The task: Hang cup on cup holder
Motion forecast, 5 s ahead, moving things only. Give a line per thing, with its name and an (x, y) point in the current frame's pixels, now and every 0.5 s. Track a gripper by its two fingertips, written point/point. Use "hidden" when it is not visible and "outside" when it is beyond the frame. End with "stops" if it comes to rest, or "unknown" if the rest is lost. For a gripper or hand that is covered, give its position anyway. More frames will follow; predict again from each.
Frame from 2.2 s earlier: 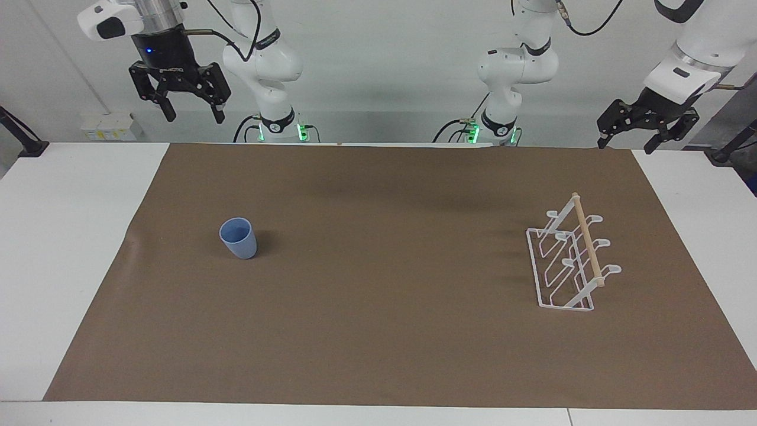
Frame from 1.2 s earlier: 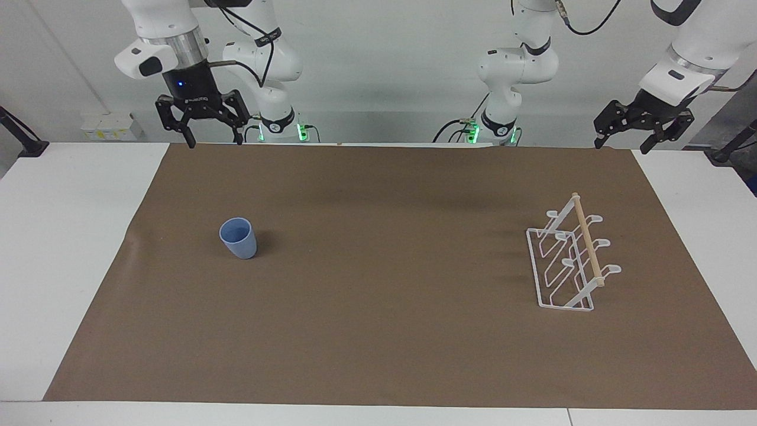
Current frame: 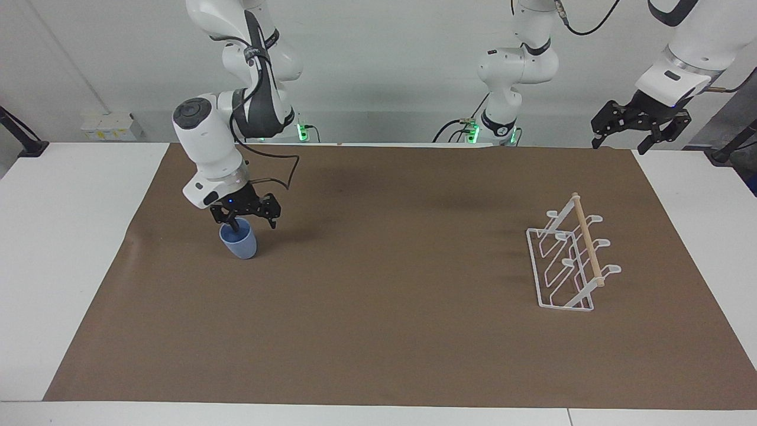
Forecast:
blue plastic cup: (239, 238) (239, 238) (239, 238) (240, 241) (267, 237) (347, 212) (443, 170) (492, 138) (503, 130) stops
robot's left gripper: (598, 145)/(641, 150) (598, 145)/(641, 150) (598, 145)/(641, 150) (595, 145)/(638, 150) (594, 144)/(637, 150) (594, 144)/(638, 149) (597, 144)/(640, 149) (586, 134)/(627, 153) (573, 127)/(601, 158) (541, 123)/(555, 155) (503, 125)/(511, 155)
robot's right gripper: (238, 230)/(272, 227) (244, 233)/(277, 229) (241, 237)/(265, 234) (251, 238)/(253, 238) (269, 236)/(271, 235) (362, 196)/(364, 195) (455, 154)/(457, 152) (506, 114)/(508, 112) stops

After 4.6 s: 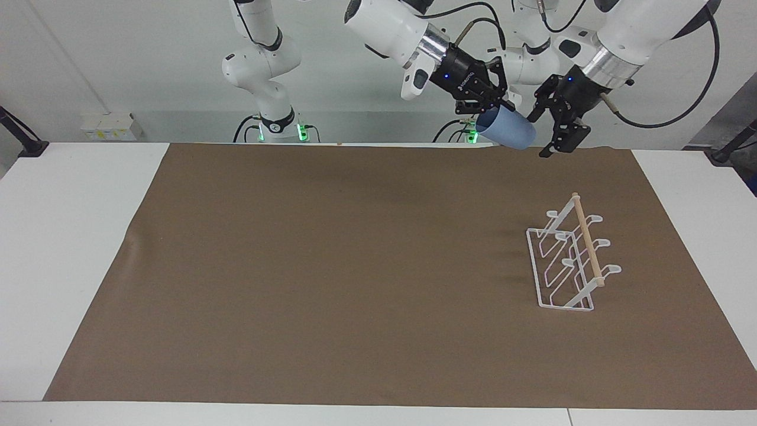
blue plastic cup: (506, 128) (505, 128) (505, 128) (506, 124) (506, 124) (508, 124) (510, 123) (519, 126) (543, 135) (577, 143) (582, 175)
robot's left gripper: (532, 123)/(545, 155) (500, 123)/(508, 153) (499, 122)/(507, 151) (502, 117)/(511, 146) (504, 120)/(511, 145) (504, 120)/(512, 144) (508, 120)/(516, 145) (517, 124)/(526, 148) (541, 131)/(555, 153) (576, 137)/(590, 158) (607, 159)/(611, 183)
robot's right gripper: (513, 110)/(515, 108) (512, 113)/(514, 112) (513, 113)/(515, 111) (515, 109)/(517, 107) (515, 109)/(517, 107) (515, 109)/(517, 107) (503, 119)/(523, 99) (496, 124)/(523, 97) (455, 166)/(476, 143) (324, 202)/(350, 188) (243, 189)/(270, 184)

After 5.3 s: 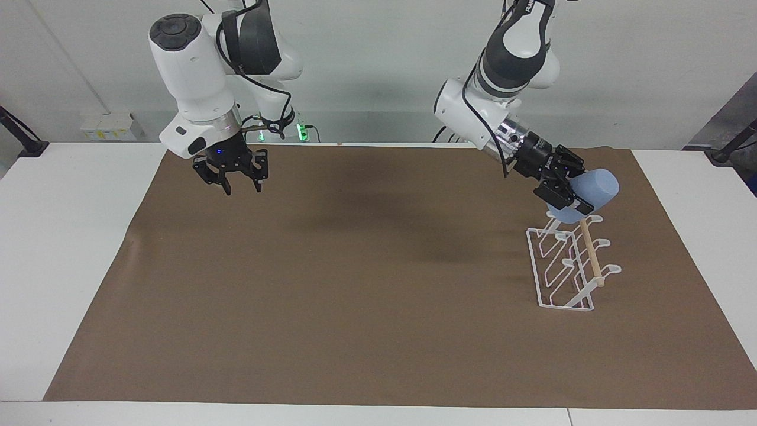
blue plastic cup: (584, 196) (601, 219) (586, 238) (581, 250) (575, 260) (556, 276) stops
robot's left gripper: (598, 187)/(591, 209) (615, 211)/(609, 232) (599, 230)/(592, 250) (593, 242)/(585, 262) (596, 247)/(587, 266) (595, 243)/(584, 267) (594, 238)/(589, 261) (578, 207)/(605, 226) (567, 187)/(606, 202) (548, 163)/(589, 171) (563, 148)/(606, 153)
robot's right gripper: (230, 192)/(258, 190) (211, 190)/(252, 189) (203, 190)/(244, 189) stops

